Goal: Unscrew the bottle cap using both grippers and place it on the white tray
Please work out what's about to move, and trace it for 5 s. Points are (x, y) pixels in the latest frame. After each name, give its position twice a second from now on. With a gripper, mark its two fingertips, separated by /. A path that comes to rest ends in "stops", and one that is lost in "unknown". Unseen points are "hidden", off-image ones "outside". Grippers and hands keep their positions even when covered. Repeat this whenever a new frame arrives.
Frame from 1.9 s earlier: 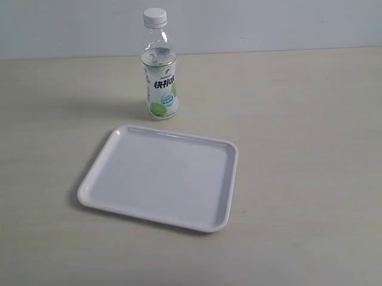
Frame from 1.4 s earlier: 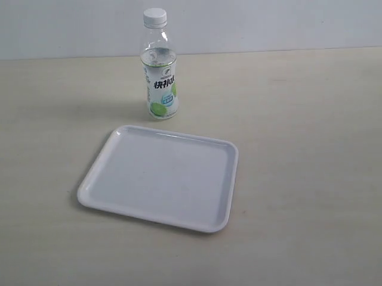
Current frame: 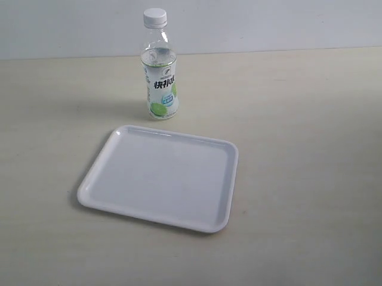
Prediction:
clear plastic bottle with lime label: (159, 70) (159, 70) (159, 70) (159, 70) (159, 70) (159, 70) (160, 70) (172, 72) (173, 78) (173, 83) (173, 83)
white bottle cap: (155, 17) (155, 17) (155, 17) (155, 17) (155, 17) (155, 17) (155, 17) (177, 20) (179, 28) (180, 36) (180, 36)
robot's left gripper: outside (56, 61)/(76, 72) (115, 76)/(144, 98) (140, 77)/(169, 97) (157, 75)/(186, 95) (157, 68)/(187, 86) (163, 72)/(181, 83) (175, 74)/(190, 91) (175, 83)/(189, 103) stops

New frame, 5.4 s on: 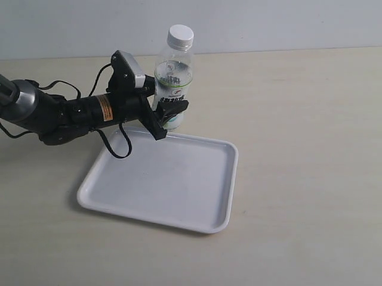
clear plastic bottle with lime label: (173, 83) (173, 83) (174, 83) (177, 86) stops
white bottle cap: (180, 36) (180, 36) (181, 36) (187, 44) (190, 47) stops
robot's left gripper: (176, 84)/(190, 104) (176, 84)/(190, 104) (177, 85)/(190, 105) (180, 87)/(192, 110) stops
robot's right gripper: outside outside outside outside outside (214, 4)/outside (177, 60)/(211, 46) (175, 56)/(205, 43) (180, 57)/(206, 45) (180, 60)/(201, 51) (184, 63)/(199, 48)

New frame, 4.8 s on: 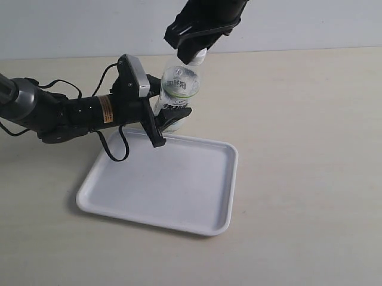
robot's right gripper: (182, 61)/(200, 50) (187, 65)/(196, 46) (194, 67)/(190, 44) (200, 65)/(183, 43) (202, 61)/(179, 43) (199, 68)/(163, 34) (179, 47)/(192, 10) (169, 39)/(207, 25) (173, 58)/(210, 44) (174, 51)/(203, 40) (174, 51)/(203, 40)

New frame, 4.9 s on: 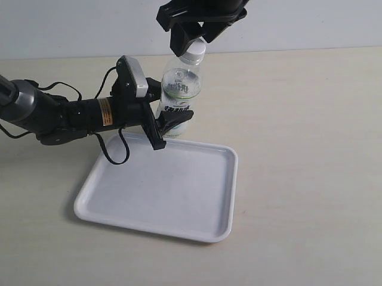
clear plastic bottle with lime label: (180, 90) (180, 90) (180, 90) (179, 90) (177, 89) (174, 88) (171, 84) (168, 79) (166, 78) stops
white bottle cap: (192, 49) (192, 49) (193, 49) (191, 48) (186, 48) (178, 43) (189, 21) (206, 35) (198, 122) (192, 181) (192, 184)
robot's left gripper: (183, 89)/(194, 113) (183, 89)/(194, 113) (184, 89)/(194, 113) (183, 89)/(194, 113) (183, 89)/(194, 113) (183, 88)/(194, 112) (180, 85)/(193, 107) (176, 82)/(191, 99) (173, 82)/(189, 97) stops
robot's right gripper: (174, 51)/(203, 40) (174, 55)/(201, 45) (182, 56)/(201, 45) (185, 62)/(190, 40) (189, 64)/(175, 39) (188, 59)/(166, 38) (185, 22)/outside (188, 92)/(206, 79) (182, 174)/(199, 161) (179, 188)/(195, 176) (179, 191)/(196, 178)

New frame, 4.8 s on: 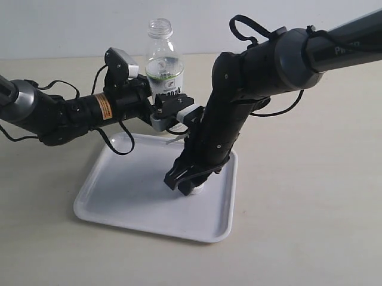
clear plastic bottle with lime label: (165, 77) (165, 77) (165, 77) (165, 77) (169, 78) (174, 78) stops
robot's left gripper: (173, 81)/(188, 97) (173, 81)/(188, 97) (173, 81)/(188, 97) (173, 81)/(188, 97) (173, 81)/(188, 97) (172, 75)/(191, 100) (145, 95)/(147, 98) (138, 84)/(139, 84) (95, 75)/(95, 75) (7, 10)/(8, 10) outside
robot's right gripper: (179, 191)/(196, 178) (171, 195)/(198, 177) (165, 143)/(194, 124) outside outside outside outside outside stops

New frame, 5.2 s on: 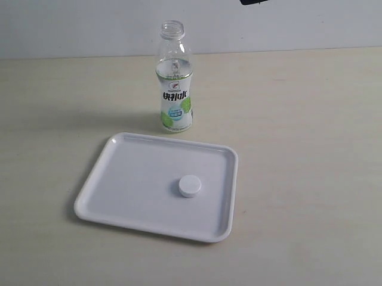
robot's right gripper: outside outside outside outside outside outside outside outside (239, 25)/(239, 25) (334, 62)/(334, 61) outside

